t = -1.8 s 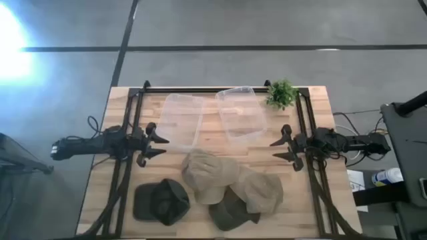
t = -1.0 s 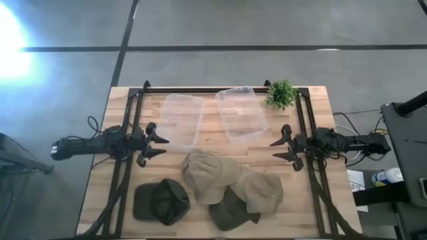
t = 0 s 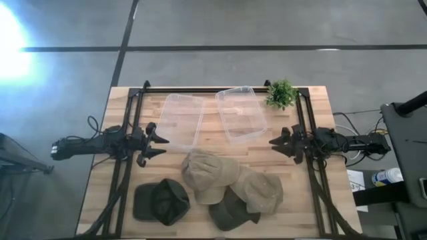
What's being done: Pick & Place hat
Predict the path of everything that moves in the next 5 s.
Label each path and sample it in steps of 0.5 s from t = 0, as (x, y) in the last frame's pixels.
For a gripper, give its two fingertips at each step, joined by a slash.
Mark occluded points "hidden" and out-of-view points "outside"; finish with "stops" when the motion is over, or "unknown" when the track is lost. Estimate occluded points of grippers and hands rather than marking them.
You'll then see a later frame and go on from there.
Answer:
tan baseball cap: (209, 169) (209, 169) (209, 169) (209, 169) (209, 169) (207, 170) (207, 170) (215, 165) (231, 129) (243, 105) (240, 118)
robot's left gripper: (169, 143)/(167, 151) (169, 143)/(167, 151) (169, 138)/(167, 142) (162, 125)/(157, 127) (173, 153)/(172, 156) (189, 176)/(189, 180) (200, 178)/(200, 183) (206, 180)/(206, 184) (207, 170)/(205, 173) (202, 155)/(203, 159) (198, 156)/(200, 160)
robot's right gripper: (272, 147)/(269, 143) (273, 147)/(270, 148) (261, 154)/(262, 157) (245, 165)/(249, 165) (237, 170)/(242, 170) (232, 169)/(237, 169) (217, 171)/(221, 171) (223, 169)/(223, 169) (238, 156)/(238, 156) (259, 112)/(259, 112) (244, 120)/(244, 120)

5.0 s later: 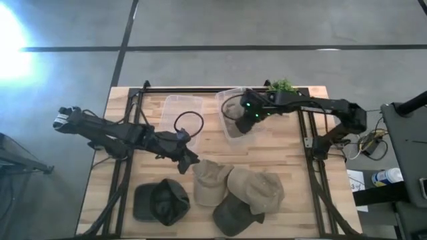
tan baseball cap: (211, 183) (211, 183) (211, 183) (211, 183) (211, 183) (215, 181) (219, 181) (220, 184) (220, 182) (219, 171) (234, 127)
tan baseball cap: (258, 191) (258, 191) (258, 191) (258, 191) (258, 191) (261, 194) (264, 198) (268, 201) stops
dark green baseball cap: (238, 211) (238, 211) (238, 211) (238, 211) (238, 211) (241, 215) (245, 219) stops
robot's left gripper: (198, 156)/(200, 160) (191, 166)/(193, 170) (188, 186)/(188, 191) (201, 195)/(201, 201) (202, 207)/(202, 213) (204, 196)/(205, 200) (205, 188)/(206, 193) (211, 180)/(211, 184) (210, 181)/(210, 181) (203, 165)/(203, 165) (216, 117)/(216, 117)
robot's right gripper: (244, 120)/(244, 120) (238, 119)/(241, 115) (242, 147)/(244, 138) (239, 166)/(239, 157) (227, 178)/(228, 170) (223, 186)/(224, 179) (222, 197)/(222, 190) (220, 199)/(218, 192) (223, 196)/(221, 189) (235, 153)/(236, 144) (260, 125)/(263, 117)

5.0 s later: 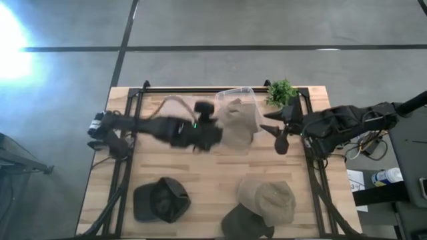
tan baseball cap: (241, 119) (241, 119) (241, 119) (241, 119) (241, 119) (241, 119) (241, 119) (242, 119) (246, 121) (247, 123) (248, 126)
tan baseball cap: (234, 127) (239, 97) (232, 97) (231, 99) (236, 106) (238, 114) (238, 116) (240, 117) (244, 118) (245, 120) (245, 123)
clear plastic bin: (240, 115) (240, 115) (240, 115) (240, 115) (240, 115) (240, 115) (240, 115) (242, 115) (244, 116) (246, 118) (247, 120)
robot's left gripper: (216, 117)/(216, 117) (224, 94)/(224, 94) (220, 106)/(220, 106) (223, 103)/(223, 103) (226, 108)/(226, 108) (226, 107)/(230, 108) (232, 109)/(239, 110) (220, 117)/(227, 121) (245, 118)/(250, 123) (239, 120)/(244, 125) (217, 108)/(223, 113)
robot's right gripper: (260, 125)/(263, 117) (261, 116)/(266, 110) (251, 109)/(258, 107) (241, 110)/(246, 107) (252, 104)/(254, 95) (255, 109)/(257, 101) (256, 110)/(259, 102) (258, 111)/(261, 104) (259, 112)/(263, 105) (261, 114)/(265, 107) (277, 127)/(281, 121)

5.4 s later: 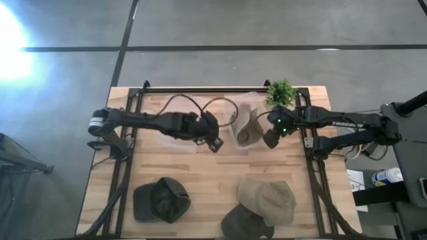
tan baseball cap: (249, 129) (234, 132) stops
tan baseball cap: (246, 125) (230, 129) stops
clear plastic bin: (248, 122) (234, 125) stops
robot's left gripper: (211, 129)/(216, 134) (211, 130)/(216, 135) (207, 147)/(210, 154) (213, 171)/(216, 174) (207, 163)/(211, 167) (180, 130)/(187, 136) (175, 133)/(177, 141) (174, 118)/(175, 125) (168, 111)/(168, 112) (174, 96)/(174, 97) (182, 86)/(182, 93)
robot's right gripper: (264, 137)/(269, 133) (253, 119)/(258, 116) (267, 156)/(271, 152) (265, 193)/(271, 191) (259, 202)/(264, 199) (259, 202)/(264, 198) (260, 201)/(265, 196) (261, 200)/(266, 196) (261, 200)/(266, 196) (256, 196)/(261, 192) (255, 195)/(260, 192)

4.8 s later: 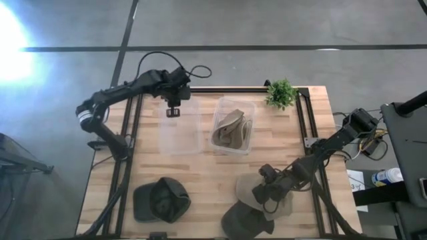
tan baseball cap: (265, 195) (265, 195) (265, 195) (265, 196) (264, 198) (262, 195) (257, 186) (250, 167) (239, 133) (234, 116) (236, 122)
dark green baseball cap: (247, 217) (247, 217) (247, 217) (246, 218) (244, 219) (242, 217) (236, 208) (231, 198) (231, 194) stops
robot's left gripper: (178, 99)/(178, 101) (179, 82)/(181, 92) (206, 150)/(209, 157) (227, 190)/(231, 192) (234, 187)/(240, 189) (236, 182)/(241, 185) (240, 180)/(243, 183) (247, 174)/(247, 174) (221, 114)/(221, 114) (223, 129)/(224, 129) (227, 119)/(227, 119)
robot's right gripper: (255, 195)/(260, 192) (255, 195)/(260, 191) (255, 196)/(260, 192) (257, 200)/(261, 196) (254, 209)/(258, 204) (251, 206)/(254, 201) (245, 199)/(248, 194) (257, 200)/(258, 194) (270, 176)/(272, 170) stops

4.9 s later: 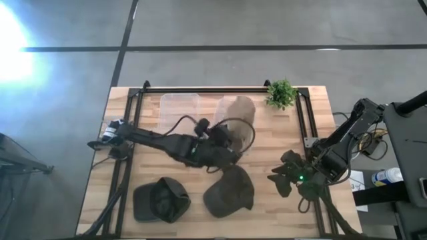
tan baseball cap: hidden hidden hidden (226, 135) (234, 131) stops
tan baseball cap: (238, 121) (232, 125) (226, 127) (226, 127) (230, 124) stops
dark green baseball cap: (230, 192) (230, 192) (230, 192) (230, 192) (230, 192) (230, 192) (230, 192) (230, 192) (229, 192) (214, 168) (196, 139)
dark green baseball cap: (161, 201) (161, 201) (161, 201) (161, 201) (161, 201) (161, 201) (161, 201) (163, 200) (167, 198) (169, 197) (171, 196)
clear plastic bin: (233, 125) (229, 127) (225, 130) (227, 130) (233, 125) stops
robot's left gripper: (231, 129)/(232, 129) (229, 128)/(229, 128) (227, 138)/(227, 138) (224, 136)/(226, 137) (233, 117)/(239, 120) (221, 144)/(225, 151) (202, 205)/(208, 206) (202, 211)/(207, 211) (215, 195)/(220, 194) (216, 192)/(216, 192) (171, 136)/(171, 136)
robot's right gripper: (268, 177)/(272, 172) (268, 177)/(272, 172) (268, 176)/(272, 172) (268, 176)/(272, 171) (269, 177)/(273, 173) (264, 187)/(267, 183) (245, 195)/(248, 190) (240, 203)/(244, 199) (234, 206)/(238, 203) (239, 204)/(241, 200) (251, 177)/(253, 171)

